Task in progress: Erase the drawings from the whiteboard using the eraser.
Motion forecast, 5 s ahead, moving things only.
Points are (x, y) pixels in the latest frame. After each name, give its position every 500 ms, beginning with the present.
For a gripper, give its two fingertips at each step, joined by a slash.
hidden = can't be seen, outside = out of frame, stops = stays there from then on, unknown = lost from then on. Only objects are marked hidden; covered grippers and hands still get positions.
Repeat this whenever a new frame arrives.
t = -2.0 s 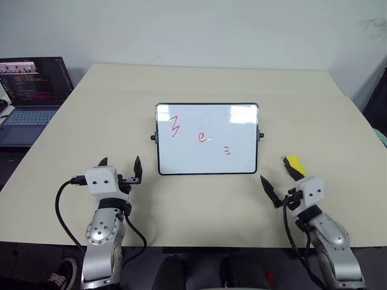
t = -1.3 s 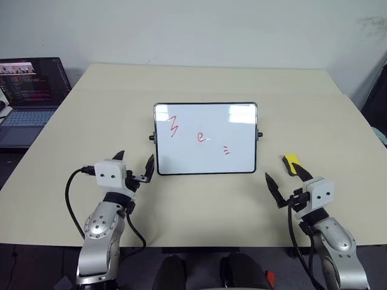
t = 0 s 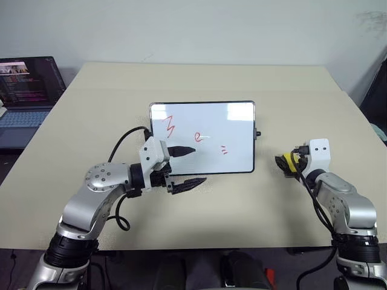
yellow and black eraser: (292, 166) (291, 165) (290, 164) (270, 156) (226, 139) (180, 117) (172, 118) (167, 122) (167, 120) hidden hidden
left gripper: (196, 150)/(207, 178) (195, 150)/(207, 178) (190, 149)/(203, 176) (165, 146)/(184, 166) (150, 137)/(172, 153) (146, 137)/(167, 152) (144, 139)/(165, 155) stops
right gripper: (275, 156)/(294, 152) (278, 156)/(294, 153) (281, 156)/(294, 153) (258, 152)/(270, 147) (214, 138)/(225, 129) (169, 117)/(177, 106) (165, 121)/(171, 110) (161, 126)/(166, 115) (161, 123)/(166, 112) (162, 126)/(167, 115) (163, 133)/(167, 121)

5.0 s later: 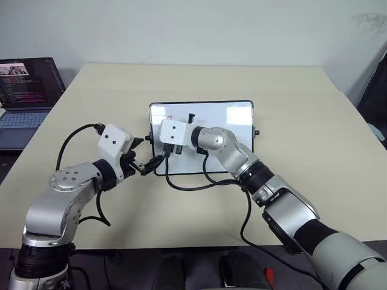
yellow and black eraser: hidden (177, 121) (178, 137) (177, 137) (176, 136) (176, 119) (174, 117) (174, 121) (179, 138) (178, 135) (177, 132)
left gripper: (145, 140)/(166, 155) (146, 140)/(167, 155) (148, 140)/(169, 156) (148, 141)/(169, 156) (149, 141)/(170, 157) (149, 142)/(171, 158) (150, 142)/(171, 157) (151, 141)/(172, 156) (151, 140)/(173, 156) (151, 142)/(172, 158) (151, 145)/(171, 161)
right gripper: (163, 133)/(167, 121) (169, 125)/(175, 114) (172, 141)/(175, 129) (170, 141)/(174, 129) (169, 140)/(173, 128) (169, 123)/(175, 111) (167, 121)/(173, 109) (168, 124)/(173, 113) (171, 141)/(175, 129) (170, 139)/(174, 127) (168, 134)/(172, 122)

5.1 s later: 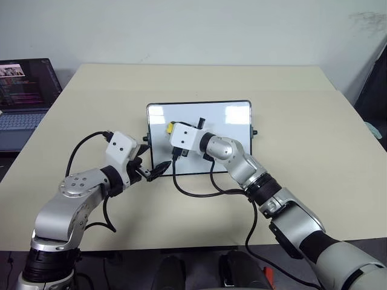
yellow and black eraser: (177, 131) (177, 134) (177, 131) (183, 131) (212, 155) (221, 159) (203, 137) (201, 137) (205, 135) (204, 133) (205, 137)
left gripper: (151, 146)/(171, 161) (151, 145)/(172, 161) (151, 145)/(172, 161) (154, 145)/(174, 162) (162, 147)/(181, 166) (167, 149)/(185, 168) (166, 147)/(184, 166) (168, 148)/(185, 167) stops
right gripper: (168, 134)/(172, 121) (167, 137)/(170, 125) (167, 133)/(170, 121) (172, 133)/(176, 121) (199, 155)/(206, 145) (209, 161)/(215, 150) (192, 138)/(197, 126) (193, 139)/(196, 127) (196, 138)/(199, 126) (195, 134)/(199, 123) (196, 139)/(199, 128)

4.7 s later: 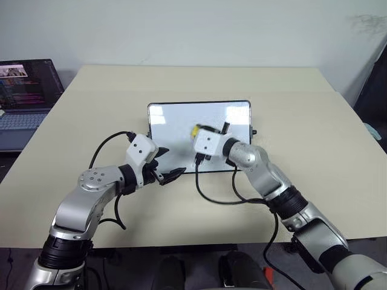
yellow and black eraser: (202, 135) (207, 138) (209, 126) (214, 127) (220, 129) (225, 136) (230, 144) (232, 145) (230, 148) (229, 146) (235, 141)
left gripper: (169, 149)/(187, 168) (169, 150)/(186, 168) (171, 150)/(187, 169) (171, 150)/(188, 169) (176, 150)/(192, 170) (181, 153)/(196, 174) (187, 155)/(200, 178) (188, 157)/(201, 180) stops
right gripper: (193, 137)/(197, 125) (198, 141)/(200, 130) (200, 128)/(204, 117) (204, 127)/(211, 117) (208, 128)/(218, 119) (214, 136)/(222, 126) (219, 144)/(225, 134) (223, 145)/(228, 134) (220, 148)/(225, 138) (220, 147)/(224, 136) (226, 141)/(231, 131)

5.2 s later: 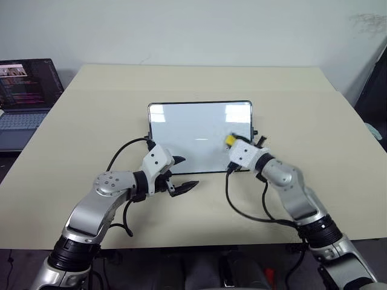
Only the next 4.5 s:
yellow and black eraser: (236, 144) (229, 163) (230, 155) (231, 147) (237, 145) (262, 155) (287, 165) (291, 168) stops
left gripper: (186, 159)/(199, 181) (186, 159)/(200, 181) (186, 159)/(199, 181) (186, 158)/(199, 181) (190, 159)/(203, 182) (214, 162)/(221, 189) (238, 165)/(238, 196) (244, 155)/(248, 186) (209, 134)/(225, 157) (121, 156)/(151, 156)
right gripper: (227, 144)/(232, 134) (220, 164)/(223, 153) (220, 156)/(225, 145) (221, 147)/(227, 136) (227, 143)/(235, 134) (252, 150)/(262, 143) (276, 158)/(288, 153) (279, 163)/(297, 156) (272, 140)/(300, 134) (262, 167)/(285, 160)

